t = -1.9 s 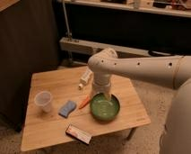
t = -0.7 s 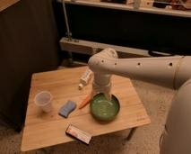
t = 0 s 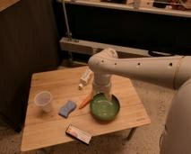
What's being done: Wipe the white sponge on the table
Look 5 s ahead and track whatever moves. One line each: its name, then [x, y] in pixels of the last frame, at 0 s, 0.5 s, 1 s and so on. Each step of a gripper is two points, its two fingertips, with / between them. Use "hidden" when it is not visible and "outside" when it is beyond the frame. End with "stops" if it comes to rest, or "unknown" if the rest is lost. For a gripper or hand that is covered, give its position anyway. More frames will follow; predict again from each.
robot's right gripper: [91, 97]/[109, 100] [91, 98]/[109, 100] [91, 97]/[109, 99] [79, 89]/[96, 94] [78, 89]/[95, 94] [79, 89]/[96, 94] [77, 91]/[94, 95] [72, 94]/[89, 97] [69, 96]/[85, 99] [63, 98]/[79, 100] [61, 100]/[77, 102]

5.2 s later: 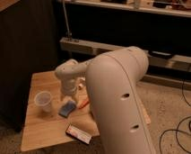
robot's right gripper: [61, 101]/[77, 103] [61, 103]/[76, 105] [62, 104]/[77, 107] [62, 105]/[77, 108] [61, 105]/[76, 108] [61, 104]/[74, 107] [60, 106]/[73, 108] [60, 107]/[73, 109] [61, 107]/[73, 108] [60, 105]/[73, 107] [62, 106]/[71, 107]

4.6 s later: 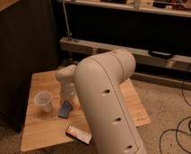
blue-gray sponge: [65, 109] [66, 109] [66, 108] [71, 109] [70, 116] [63, 117] [60, 117] [59, 116] [61, 108] [66, 100] [73, 100]
robot's right gripper: [60, 105]/[73, 107] [63, 106]/[70, 107] [64, 105]/[71, 106] [70, 105]/[77, 106] [70, 111]/[77, 111] [62, 115]/[69, 114] [58, 113]/[65, 113] [57, 113]/[65, 112] [60, 105]/[66, 105] [67, 97]/[68, 97] [75, 97]/[77, 97]

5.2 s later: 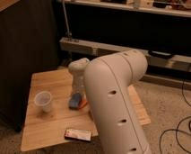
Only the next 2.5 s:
blue-gray sponge: [76, 101] [75, 107] [72, 113] [66, 116] [62, 117] [59, 117]
robot's right gripper: [77, 97]/[79, 97] [77, 103]/[78, 103] [74, 109]/[76, 109] [68, 111]/[70, 111] [63, 113]/[65, 113] [59, 112]/[61, 112]

